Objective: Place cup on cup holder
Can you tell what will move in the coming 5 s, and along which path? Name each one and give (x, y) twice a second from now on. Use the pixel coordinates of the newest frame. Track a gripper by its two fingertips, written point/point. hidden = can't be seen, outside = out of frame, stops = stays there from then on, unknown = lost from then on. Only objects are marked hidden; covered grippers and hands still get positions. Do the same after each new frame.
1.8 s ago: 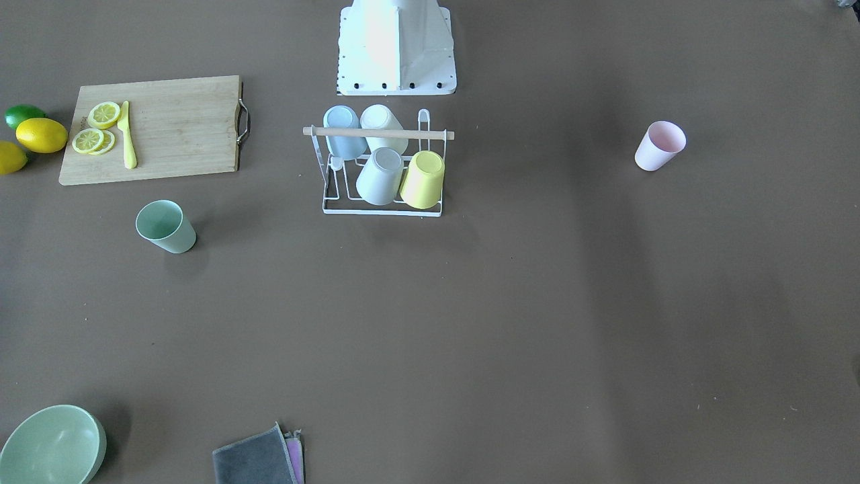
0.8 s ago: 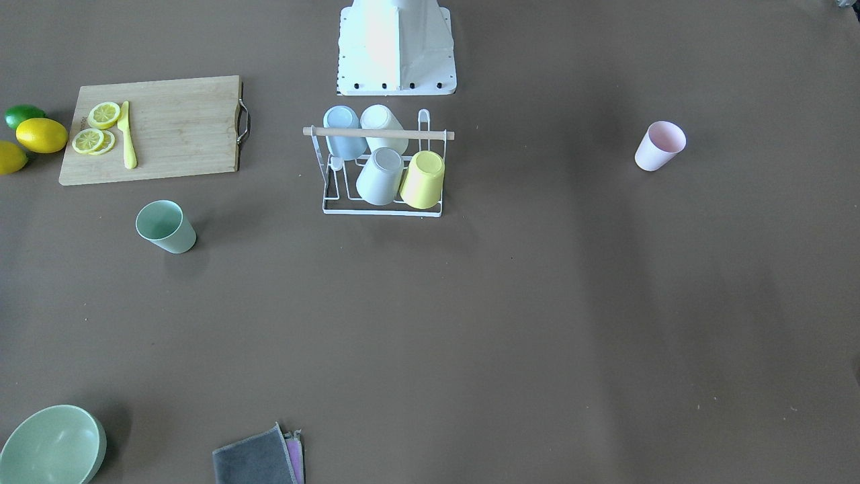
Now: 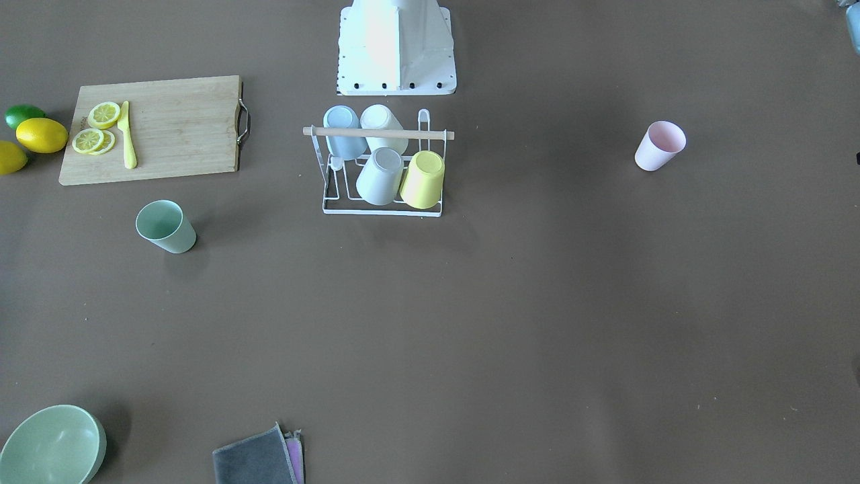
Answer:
robot's left gripper: outside outside/(820, 161) (827, 180)/(767, 159) (762, 169)/(714, 142) (706, 148)/(673, 116) (682, 146)/(658, 111) (670, 154)/(650, 118) (660, 166)/(642, 131) (656, 164)/(639, 129) (664, 166)/(647, 132) (672, 167)/(655, 133)

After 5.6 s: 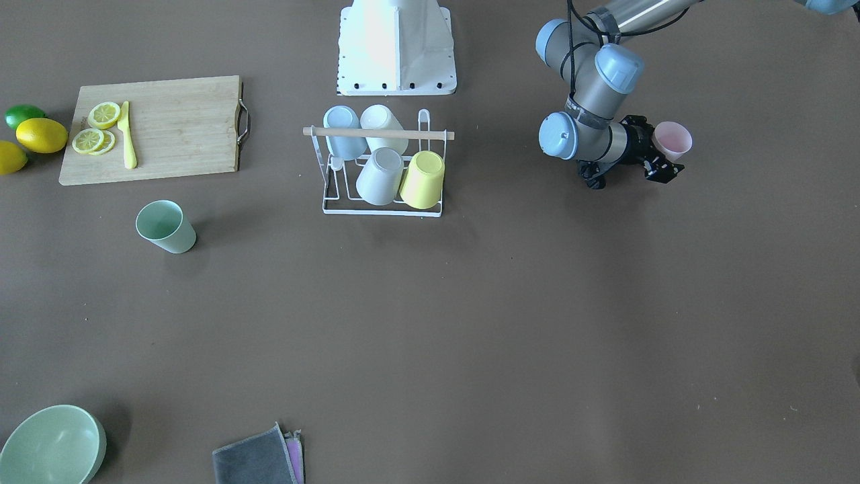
pink cup: (666, 147) (669, 145) (671, 144) (672, 144) (671, 145) (671, 145) (678, 155) (690, 173) (703, 190) (690, 202) (671, 212)
robot's left gripper: (680, 166)/(662, 133) (685, 164)/(667, 132) (686, 163)/(668, 132) (686, 164)/(668, 133) (685, 165)/(667, 136) (681, 162)/(667, 138) (687, 167)/(671, 143) (716, 186)/(693, 162) (722, 210)/(694, 187) (729, 217)/(696, 195) (710, 239)/(673, 220)
robot's right gripper: outside (73, 235)/(9, 258) (162, 220)/(102, 242) (180, 215)/(125, 239) (193, 242)/(141, 273) (199, 248)/(153, 283) (187, 236)/(146, 275) (192, 226)/(153, 263) (195, 219)/(158, 255) (194, 211)/(157, 246) (192, 208)/(156, 241)

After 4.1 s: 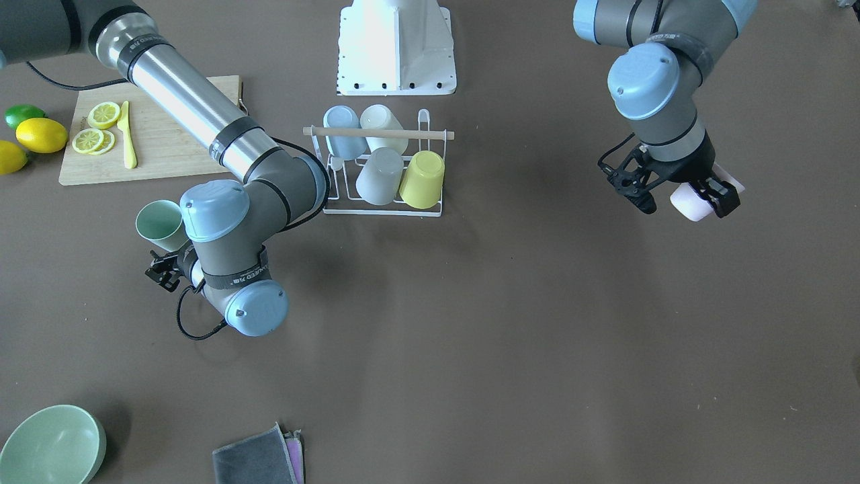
pink cup: (705, 194) (686, 203) (667, 213) (631, 209) (550, 166) (502, 127) (458, 88) (422, 59) (420, 70) (419, 82) (417, 92)
mint green cup: (165, 226) (166, 225) (166, 224) (167, 222) (168, 219) (162, 213) (156, 206) (155, 203) (177, 218) (200, 233) (224, 240)
robot's left gripper: (724, 212)/(694, 189) (727, 220)/(694, 199) (704, 242)/(666, 223) (662, 249)/(624, 230) (557, 198)/(530, 179) (467, 108)/(450, 85) (426, 69)/(415, 39) (408, 81)/(401, 50) (406, 94)/(399, 65) (406, 102)/(399, 75) (403, 109)/(395, 83)
robot's right gripper: (196, 217)/(159, 253) (194, 210)/(157, 245) (192, 207)/(155, 240) (190, 203)/(154, 237) (186, 201)/(152, 233) (174, 202)/(147, 229) (158, 192)/(134, 221) (169, 187)/(146, 218) (184, 198)/(162, 230) (202, 220)/(182, 256) (242, 217)/(219, 255)

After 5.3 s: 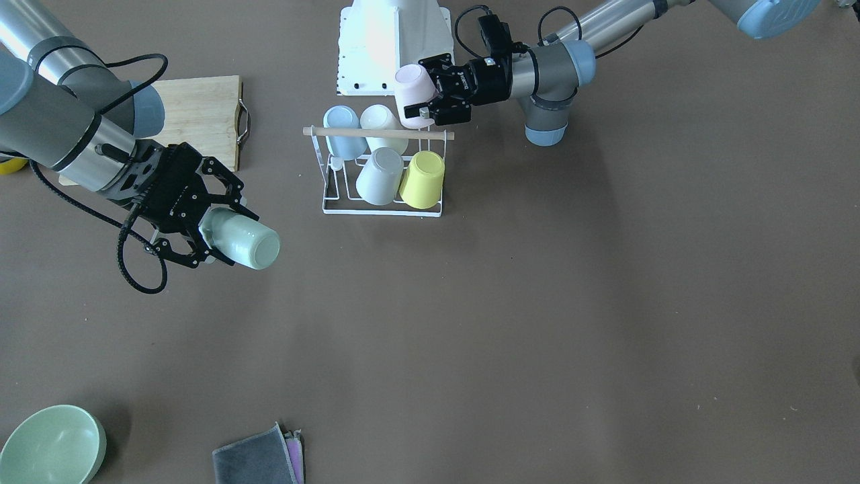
pink cup: (415, 97) (415, 100) (414, 102) (416, 108) (418, 117) (421, 126) stops
mint green cup: (241, 238) (239, 237) (237, 236) (257, 217) (294, 184) (331, 151) (339, 147) (339, 149) (335, 151) (330, 152) (333, 166)
robot's left gripper: (402, 113)/(394, 86) (402, 118)/(394, 92) (401, 121)/(393, 95) (402, 122)/(393, 93) (406, 124)/(395, 89) (405, 121)/(394, 86) (409, 116)/(395, 80) (447, 141)/(431, 105) (529, 202)/(502, 168) (609, 232)/(574, 203) (695, 234)/(648, 212)
robot's right gripper: (256, 221)/(234, 261) (260, 245)/(240, 285) (246, 228)/(227, 268) (288, 206)/(271, 246) (348, 155)/(334, 194) (353, 135)/(341, 172) (357, 134)/(345, 170) (355, 138)/(343, 173) (353, 140)/(340, 175) (347, 140)/(334, 175) (338, 130)/(320, 177)

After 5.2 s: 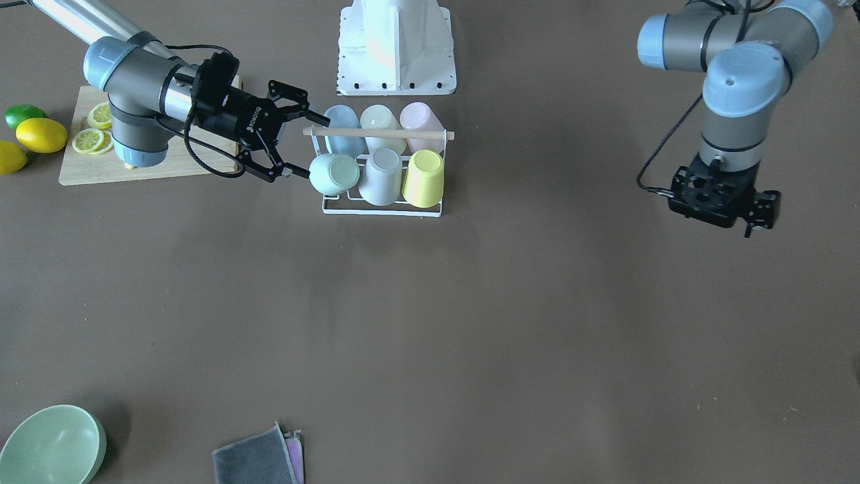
robot's left gripper: (746, 232)/(692, 214) outside/(800, 197) outside outside outside outside outside outside outside outside outside
robot's right gripper: (331, 125)/(313, 174) (253, 113)/(233, 163) (145, 128)/(115, 177) (58, 166)/(13, 201) outside outside outside outside stops

